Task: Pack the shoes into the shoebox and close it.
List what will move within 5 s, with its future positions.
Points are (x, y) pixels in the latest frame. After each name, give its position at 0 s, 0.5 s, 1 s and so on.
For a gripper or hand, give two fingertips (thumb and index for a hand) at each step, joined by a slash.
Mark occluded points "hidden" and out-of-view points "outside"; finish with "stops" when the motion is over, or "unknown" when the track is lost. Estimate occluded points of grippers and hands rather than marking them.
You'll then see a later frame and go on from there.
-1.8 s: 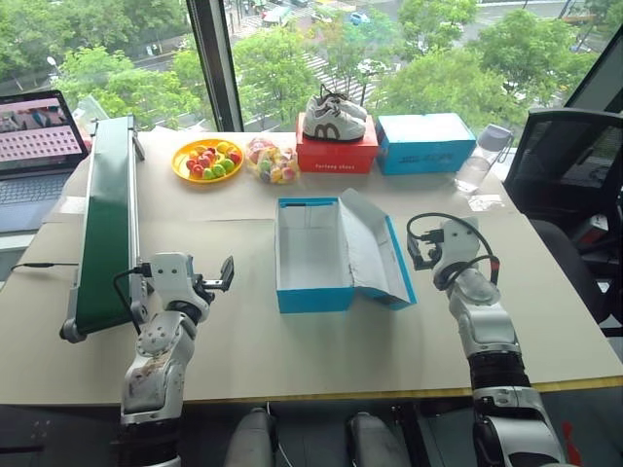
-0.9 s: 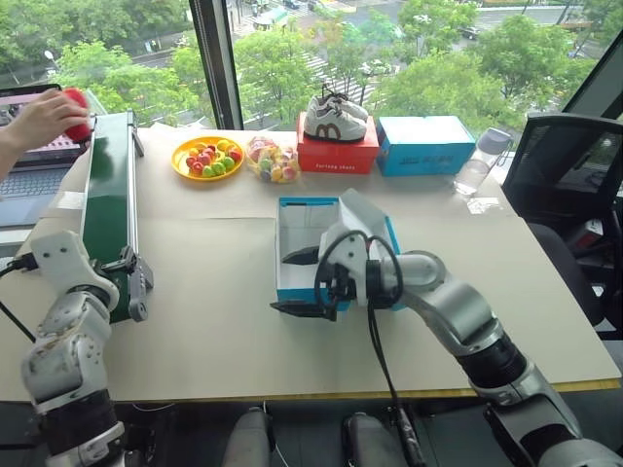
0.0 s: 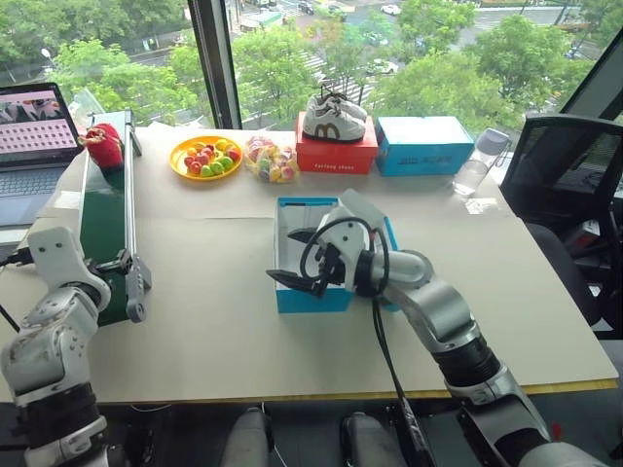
red shoe: (104, 147) (102, 172) (101, 201) (102, 226) (143, 196) (232, 177) (274, 187) (278, 189) (302, 194) (318, 213) (330, 241)
left gripper: (67, 250)/(125, 251) (66, 252)/(123, 253) (71, 254)/(127, 255) (80, 255)/(125, 257) (123, 217)/(165, 219) (208, 200)/(250, 204) (249, 207)/(289, 212) (252, 209)/(293, 216) (275, 216)/(315, 225) (260, 234)/(297, 252) (254, 245)/(289, 270)
right gripper: (266, 271)/(287, 235) (269, 273)/(290, 237) (269, 274)/(290, 238) (270, 273)/(292, 237) (274, 229)/(299, 208) (271, 186)/(292, 187) (280, 175)/(293, 184) (293, 174)/(304, 185) (289, 178)/(298, 188) (311, 205)/(317, 207) (321, 236)/(327, 233)

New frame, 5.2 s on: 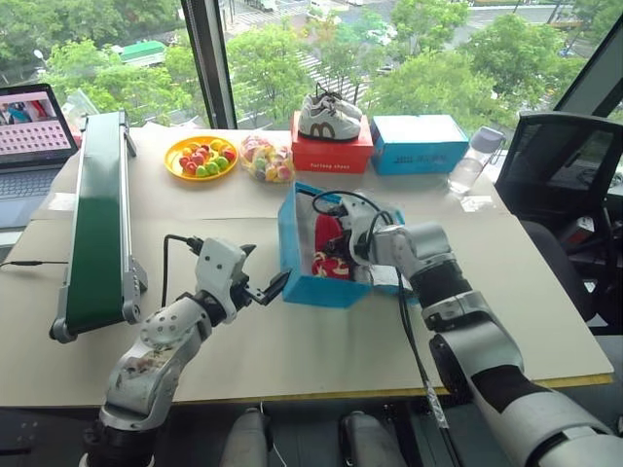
red shoe: hidden hidden (94, 109) (97, 122) (96, 146) (93, 171) (90, 205) (91, 236) (98, 246) (98, 251) (237, 168)
left gripper: (256, 245)/(290, 270) (181, 230)/(229, 236) (110, 240)/(166, 240) (81, 256)/(140, 257) (78, 255)/(137, 257) (72, 252)/(132, 254) (51, 241)/(111, 241) (62, 251)/(116, 251) (71, 258)/(110, 260) (77, 260)/(105, 261) (224, 189)/(240, 180)
right gripper: (320, 247)/(326, 242) (276, 189)/(300, 176) (266, 248)/(288, 215) (266, 299)/(283, 258) (264, 297)/(282, 257) (265, 293)/(283, 255) (266, 292)/(286, 254) (268, 293)/(286, 255) (269, 293)/(287, 255) (270, 291)/(289, 253) (281, 199)/(293, 197)
human hand: outside outside (92, 92)/(113, 109) (96, 95)/(110, 104) outside outside outside outside outside (21, 223)/(21, 205) (14, 220)/(11, 204)

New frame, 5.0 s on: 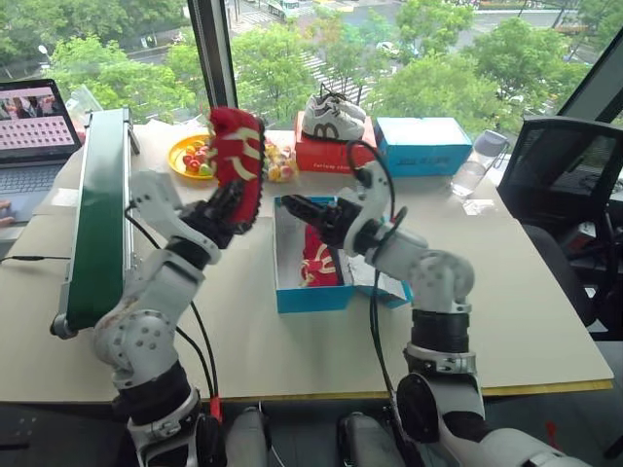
red shoe: (237, 168) (272, 177) (274, 184) (276, 193) (275, 195) (278, 196) (281, 197) (284, 212) (287, 227) (292, 238) (292, 238)
left gripper: (224, 189)/(240, 180) (256, 197)/(273, 189) (260, 202)/(275, 195) (265, 208)/(278, 202) (262, 210)/(277, 205) (266, 212)/(281, 206) (270, 213)/(284, 207) (265, 222)/(281, 220) (260, 230)/(277, 234) (259, 238)/(276, 246) (264, 238)/(280, 247)
right gripper: (281, 199)/(293, 197) (294, 184)/(298, 192) (288, 178)/(295, 189) (280, 172)/(291, 185) (282, 177)/(291, 188) (282, 185)/(291, 193) (282, 192)/(291, 197) (285, 204)/(293, 207) (287, 217)/(295, 217) (294, 205)/(302, 203) (355, 325)/(362, 320)

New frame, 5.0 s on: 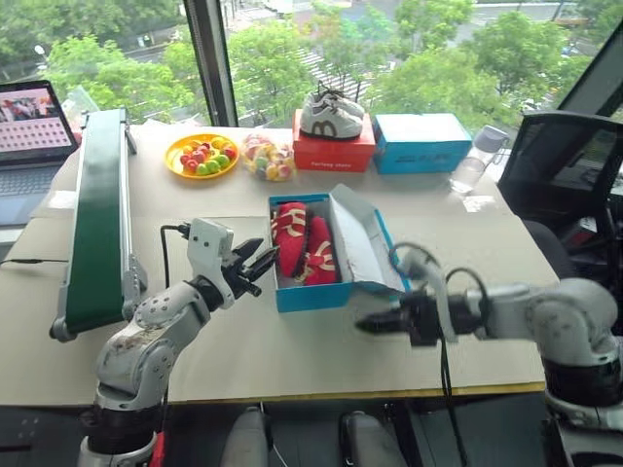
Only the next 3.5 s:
blue shoebox with hinged lid: (332, 250) (332, 250) (340, 243) (305, 244) (305, 250) (306, 253) (310, 252) (311, 252)
left gripper: (264, 238)/(280, 247) (257, 258)/(273, 270) (221, 257)/(237, 271) (215, 252)/(232, 265) (216, 253)/(233, 266) (213, 255)/(231, 265) (192, 267)/(211, 266) (183, 271)/(203, 268)
right gripper: (355, 325)/(362, 320) (366, 303)/(376, 296) (394, 268)/(405, 263) (285, 224)/(293, 221) (287, 237)/(294, 232) (309, 245)/(316, 240) (407, 249)/(419, 245) (440, 259)/(454, 256)

